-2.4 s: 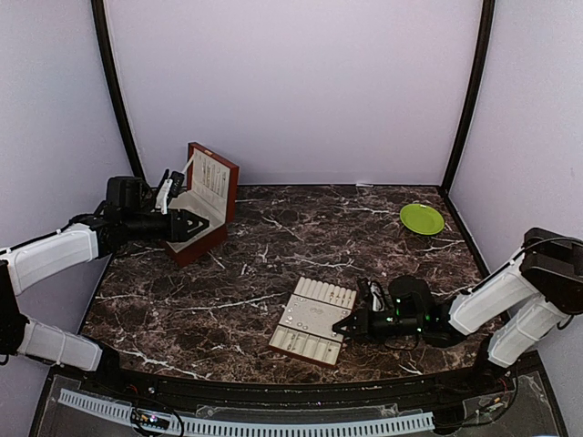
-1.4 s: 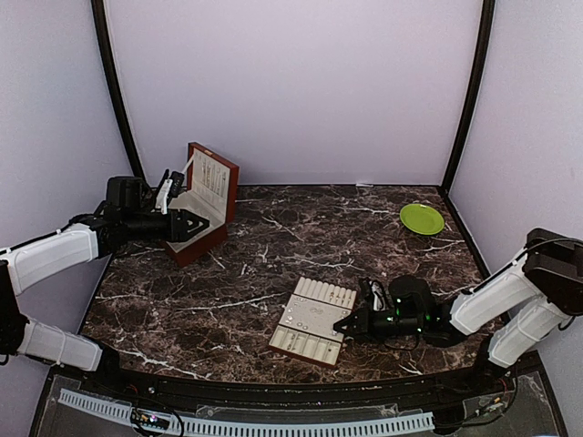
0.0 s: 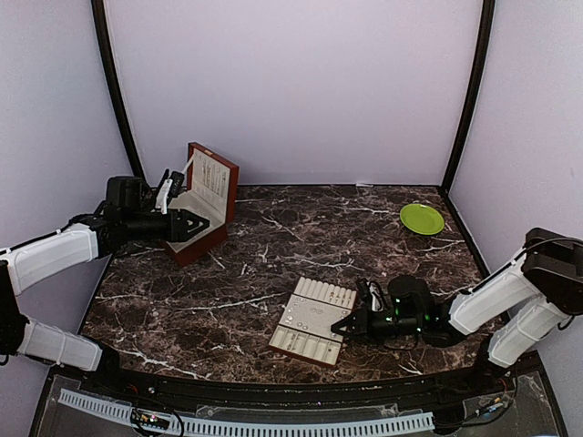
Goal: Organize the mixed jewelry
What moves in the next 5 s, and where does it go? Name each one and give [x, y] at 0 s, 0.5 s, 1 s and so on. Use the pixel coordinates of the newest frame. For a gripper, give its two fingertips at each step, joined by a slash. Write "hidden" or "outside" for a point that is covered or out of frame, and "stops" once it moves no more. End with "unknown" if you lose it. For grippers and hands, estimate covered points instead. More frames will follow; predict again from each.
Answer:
robot's right gripper: [332, 329]/[332, 330] [332, 331]/[332, 331] [332, 331]/[332, 331] [333, 329]/[333, 329] [332, 330]/[332, 331] [336, 330]/[336, 330] [337, 329]/[339, 330] [341, 323]/[345, 326] [366, 284]/[375, 288] [388, 281]/[401, 285] [389, 266]/[400, 268]

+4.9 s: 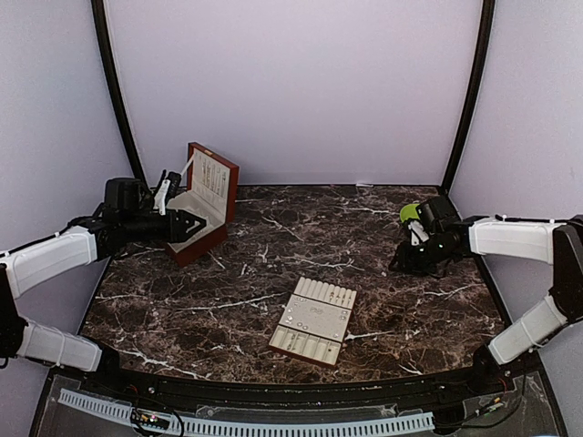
small pearl earring: [383, 273] [383, 273] [383, 273] [383, 273] [383, 273] [383, 273] [383, 273] [381, 272] [377, 270] [369, 285] [358, 305]
robot's right gripper: [390, 267]/[401, 269] [383, 267]/[390, 267] [382, 269]/[386, 269] [381, 270]/[385, 270] [381, 271]/[384, 271] [382, 271]/[383, 271] [382, 271]/[383, 271] [379, 269]/[380, 269] [376, 264]/[376, 264] [371, 280]/[371, 280] [359, 301]/[359, 301]

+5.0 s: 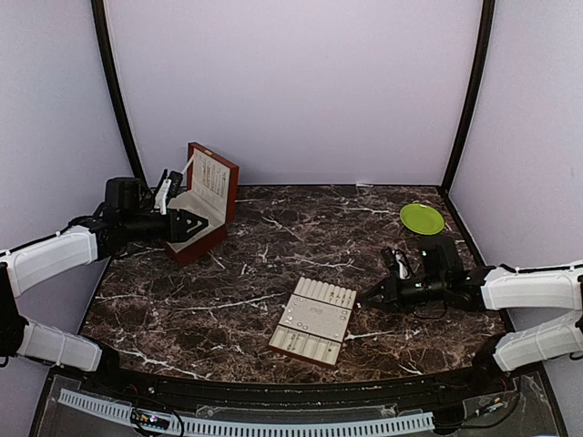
small pearl earring: [359, 305] [344, 316] [338, 321] [336, 326] stops
robot's right gripper: [360, 301]/[360, 301] [344, 309]/[345, 309] [337, 317]/[337, 318] [338, 324]/[338, 325] [336, 325]/[336, 325] [337, 326]/[337, 326] [338, 327]/[338, 327] [338, 327]/[338, 327] [337, 326]/[339, 328] [341, 323]/[345, 326] [339, 318]/[341, 319]

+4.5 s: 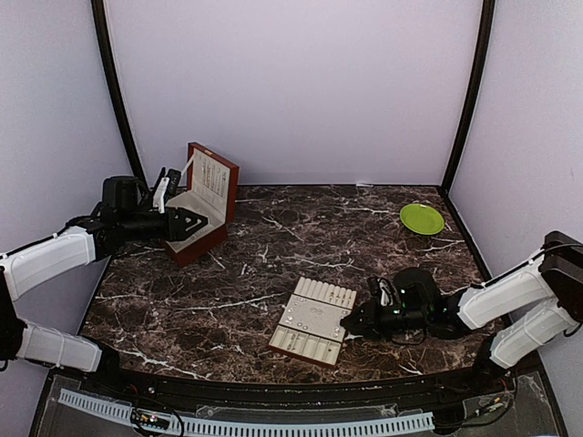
robot's left gripper: [196, 219]/[206, 221] [196, 217]/[206, 219] [196, 217]/[206, 219] [196, 217]/[205, 219] [186, 223]/[198, 224] [157, 263]/[170, 258] [139, 303]/[149, 296] [145, 315]/[156, 308] [150, 316]/[157, 312] stops
robot's right gripper: [342, 323]/[345, 326] [339, 318]/[341, 320] [335, 324]/[337, 325] [336, 322]/[340, 324] [352, 287]/[365, 293] [366, 279]/[385, 284] [367, 280]/[386, 284] [364, 281]/[384, 285] [365, 282]/[384, 286] [366, 284]/[385, 288] [367, 286]/[387, 290]

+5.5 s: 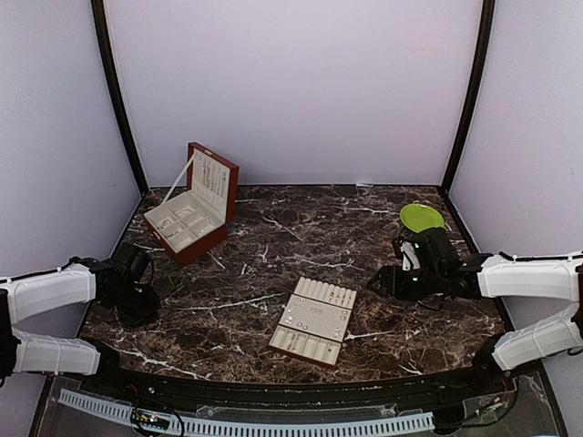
thin metal bracelet: [150, 320] [151, 318] [155, 302] [163, 282] [172, 259] [179, 238] [184, 220] [189, 211] stops
robot's left gripper: [152, 319]/[157, 316] [153, 318]/[155, 317] [154, 297]/[155, 296] [158, 277]/[159, 276] [167, 249]/[168, 248] [173, 225]/[174, 225] [180, 208]/[181, 207] [188, 196]/[188, 195] [188, 202]/[189, 201] [184, 206]/[191, 204] [179, 206]/[195, 203]
robot's right gripper: [368, 285]/[387, 289] [370, 282]/[389, 286] [372, 279]/[391, 284] [373, 277]/[393, 282] [375, 272]/[395, 277] [376, 266]/[396, 272] [372, 260]/[393, 266] [369, 260]/[389, 266] stops

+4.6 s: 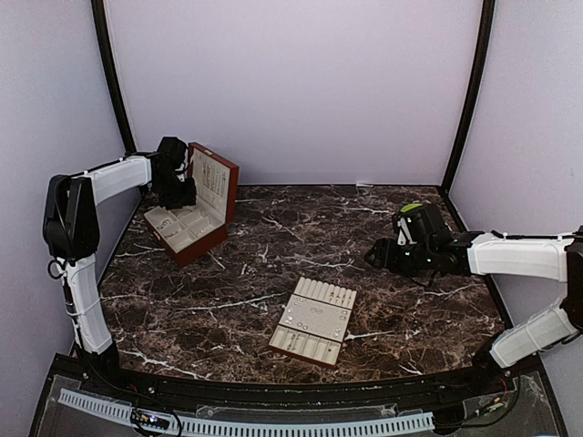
red-brown jewelry box: [196, 208] [196, 208] [196, 208] [196, 208] [197, 208] [203, 212] [214, 229] stops
robot's left gripper: [181, 206]/[194, 203] [178, 207]/[196, 203] [177, 215]/[196, 212] [183, 235]/[201, 239] [184, 244]/[198, 249] [208, 252]/[219, 256] [255, 266]/[266, 269] [232, 248]/[249, 249] [218, 254]/[235, 253] [209, 252]/[224, 249] [204, 250]/[219, 247]
robot's right gripper: [366, 257]/[386, 263] [367, 255]/[387, 262] [364, 264]/[384, 266] [365, 267]/[384, 269] [368, 270]/[386, 273] [370, 273]/[388, 276] [370, 281]/[388, 283] [354, 277]/[365, 274] [334, 283]/[340, 279] [331, 286]/[335, 283] [333, 285]/[334, 284]

